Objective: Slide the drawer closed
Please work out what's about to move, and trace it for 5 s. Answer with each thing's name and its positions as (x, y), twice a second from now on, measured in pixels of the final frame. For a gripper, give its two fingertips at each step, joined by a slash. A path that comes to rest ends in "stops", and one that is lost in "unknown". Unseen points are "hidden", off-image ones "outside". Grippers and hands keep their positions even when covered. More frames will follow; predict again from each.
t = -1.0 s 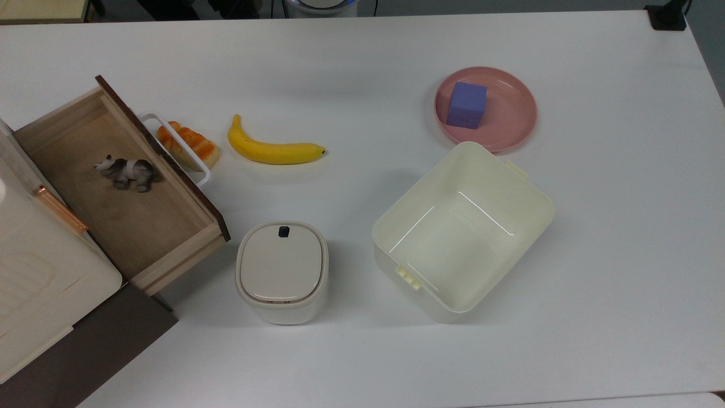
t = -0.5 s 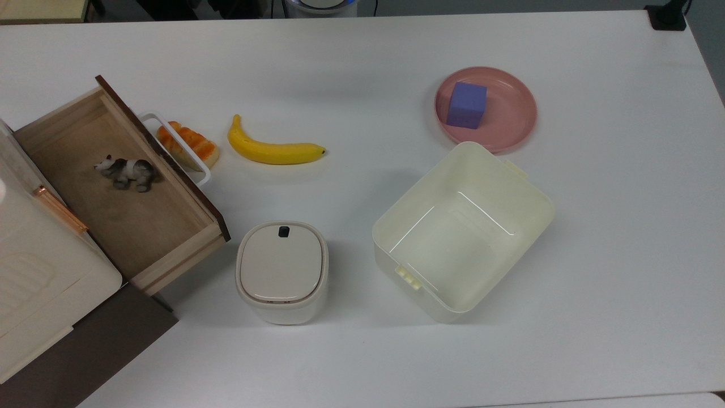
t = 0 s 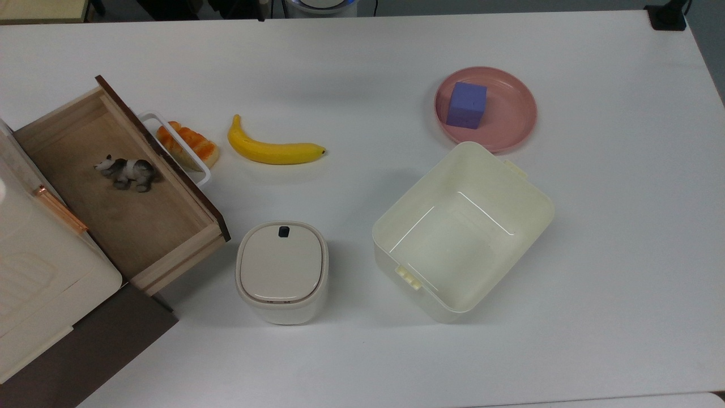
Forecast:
wooden drawer with white handle: (116, 192) (116, 192) (116, 192) (116, 192) (116, 192) (112, 193) (92, 205) (55, 227) (35, 239) (29, 244) (29, 244)
toy panda figure: (127, 173) (127, 173) (127, 173) (127, 173) (127, 173) (123, 175) (103, 187) (71, 206) hidden hidden hidden
gripper: (200, 11)/(261, 19) (215, 1)/(259, 7) (237, 8)/(239, 8) (255, 40)/(256, 40) (252, 126)/(252, 126) (211, 160)/(211, 160) (179, 176)/(179, 176) (131, 185)/(132, 185) (99, 188)/(99, 188) (96, 187)/(96, 187) (186, 148)/(187, 148)

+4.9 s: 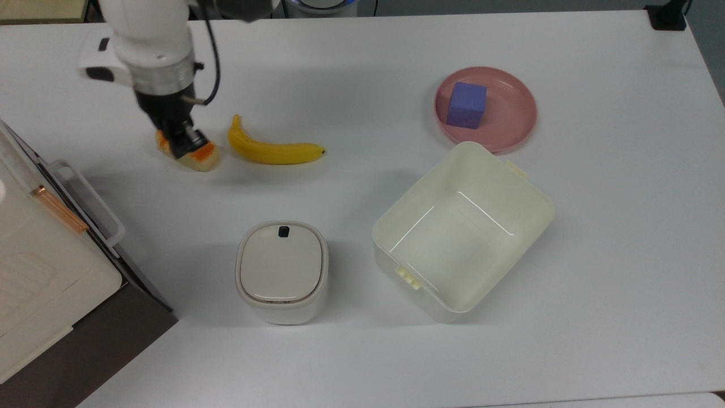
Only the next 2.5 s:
gripper: (178, 156)/(179, 156) (220, 75)/(220, 75) (230, 56)/(234, 57) (193, 46)/(249, 52) (190, 32)/(253, 33) (187, 22)/(252, 22)

